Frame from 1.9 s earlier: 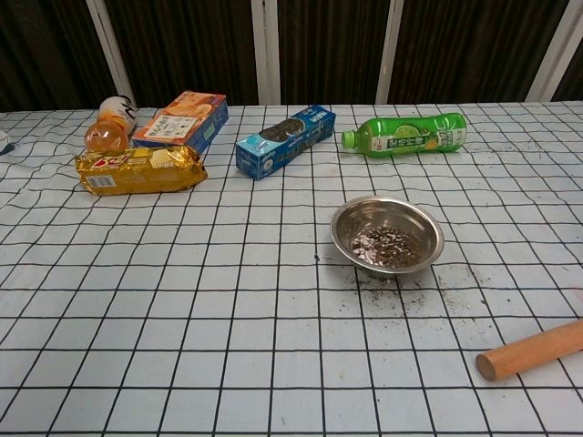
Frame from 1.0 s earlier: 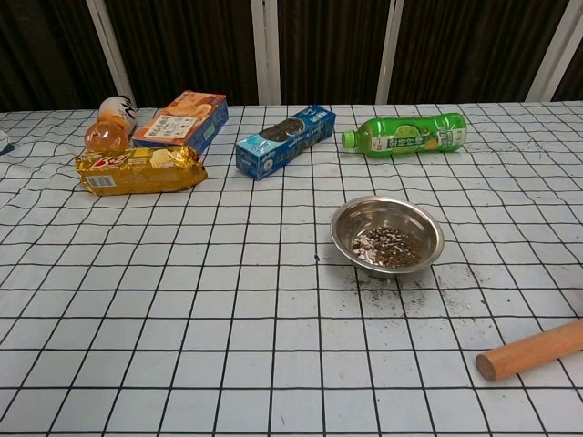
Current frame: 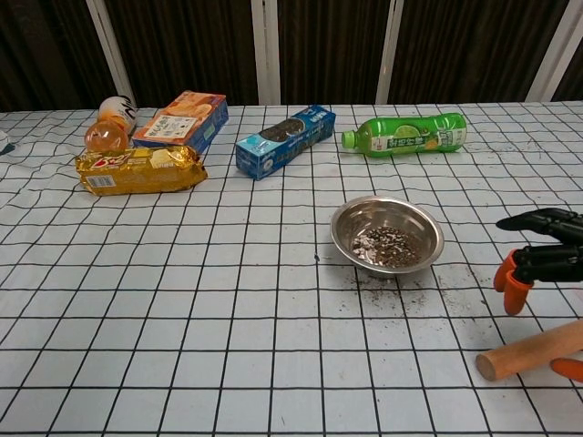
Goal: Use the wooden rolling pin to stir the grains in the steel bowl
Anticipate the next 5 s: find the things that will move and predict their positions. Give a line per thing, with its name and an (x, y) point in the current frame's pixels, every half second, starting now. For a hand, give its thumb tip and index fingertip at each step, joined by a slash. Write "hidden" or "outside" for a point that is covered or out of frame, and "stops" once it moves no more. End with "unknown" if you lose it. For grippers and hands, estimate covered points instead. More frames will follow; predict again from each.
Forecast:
wooden rolling pin: (579, 336) (579, 336) (579, 336) (578, 344) (578, 345) (579, 342) (581, 347) (581, 338) (580, 302) (581, 202) hidden
five-fingered robot hand with orange fingertips: (551, 365)/(511, 312) (524, 382)/(488, 333) (515, 381)/(481, 334) (510, 388)/(496, 354) (508, 388)/(497, 354) (508, 379)/(499, 346) (508, 375)/(501, 343) (507, 358)/(503, 327) (511, 310)/(512, 276) (546, 207)/(555, 170) outside

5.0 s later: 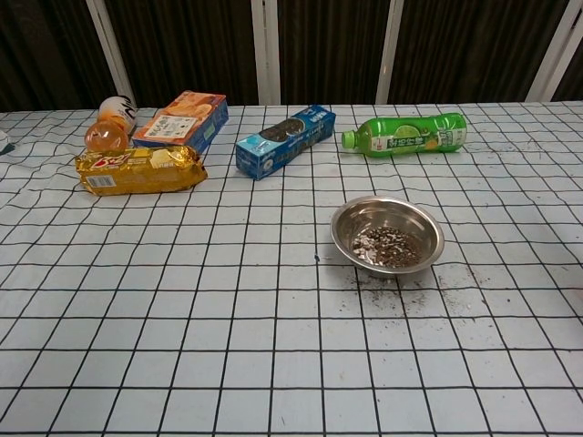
wooden rolling pin: hidden (554, 93) (512, 86) (453, 94) (421, 106) (399, 152) (399, 143) (400, 142) (400, 138) (408, 127) (413, 140)
five-fingered robot hand with orange fingertips: outside outside outside (454, 0)/(474, 0) (424, 19)/(448, 6) (396, 67)/(420, 55) (391, 52)/(417, 40) (390, 48)/(417, 36) (392, 46)/(418, 36) (405, 35)/(432, 24) (411, 50)/(439, 40)

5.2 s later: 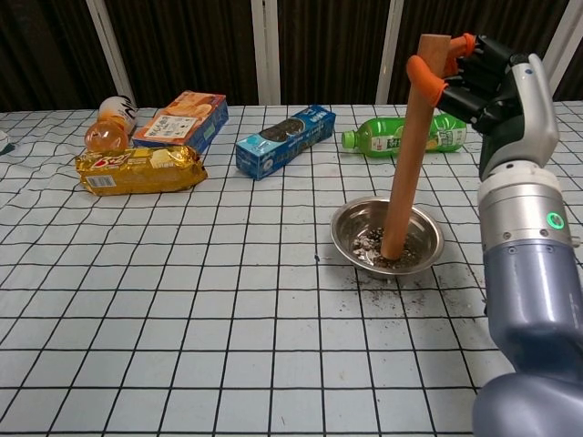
wooden rolling pin: (414, 147) (419, 137) (412, 156) (409, 160) (434, 109) (464, 47) hidden hidden (581, 212) (577, 208) (550, 223)
five-fingered robot hand with orange fingertips: (412, 59)/(440, 50) (419, 47)/(447, 38) (409, 70)/(437, 59) (403, 78)/(431, 65) outside outside outside outside (554, 201)/(555, 180) (550, 196)/(522, 137) (559, 223)/(507, 90)

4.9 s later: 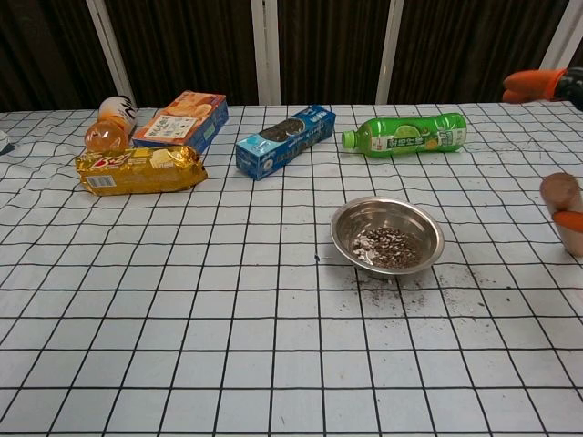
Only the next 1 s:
wooden rolling pin: (568, 215) (475, 253) (472, 250)
five-fingered robot hand with orange fingertips: (553, 217)/(504, 83) (581, 248)/(518, 117) outside

